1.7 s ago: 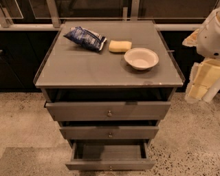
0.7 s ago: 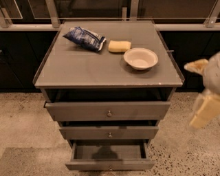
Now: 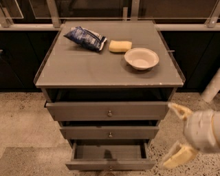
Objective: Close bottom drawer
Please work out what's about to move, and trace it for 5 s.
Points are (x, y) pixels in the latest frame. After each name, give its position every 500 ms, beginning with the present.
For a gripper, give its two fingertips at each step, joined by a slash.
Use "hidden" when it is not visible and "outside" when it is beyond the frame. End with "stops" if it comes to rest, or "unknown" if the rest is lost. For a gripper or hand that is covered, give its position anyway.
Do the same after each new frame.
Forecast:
robot gripper: (169, 105)/(161, 166) (166, 123)/(158, 171) (164, 141)/(154, 175) (160, 141)/(145, 174) (157, 142)/(136, 173) (149, 150)/(135, 168) (141, 156)/(139, 160) (140, 158)/(139, 160) (135, 161)/(134, 163) (129, 165)/(128, 167) (126, 167)/(125, 169)

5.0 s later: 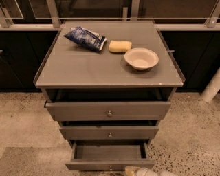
gray wooden drawer with knob: (110, 156) (110, 156) (110, 156) (110, 156) (110, 153) (110, 151) (110, 150) (110, 146) (111, 144) stops
robot gripper: (126, 167)/(125, 169) (125, 169)/(125, 171) (125, 169)/(124, 171) (124, 168)/(122, 170) (123, 165)/(121, 167) (121, 161)/(120, 163) (120, 158)/(119, 159) (118, 153)/(116, 155) (118, 149)/(117, 151) (118, 147)/(117, 149) (118, 147)/(117, 149)

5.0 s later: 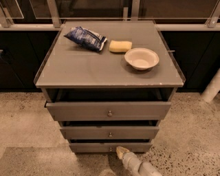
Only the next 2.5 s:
robot gripper: (118, 147)/(117, 149) (127, 159)/(126, 161) (130, 163)/(129, 165) (132, 164)/(131, 166) (134, 161)/(126, 167) (135, 159)/(122, 169)

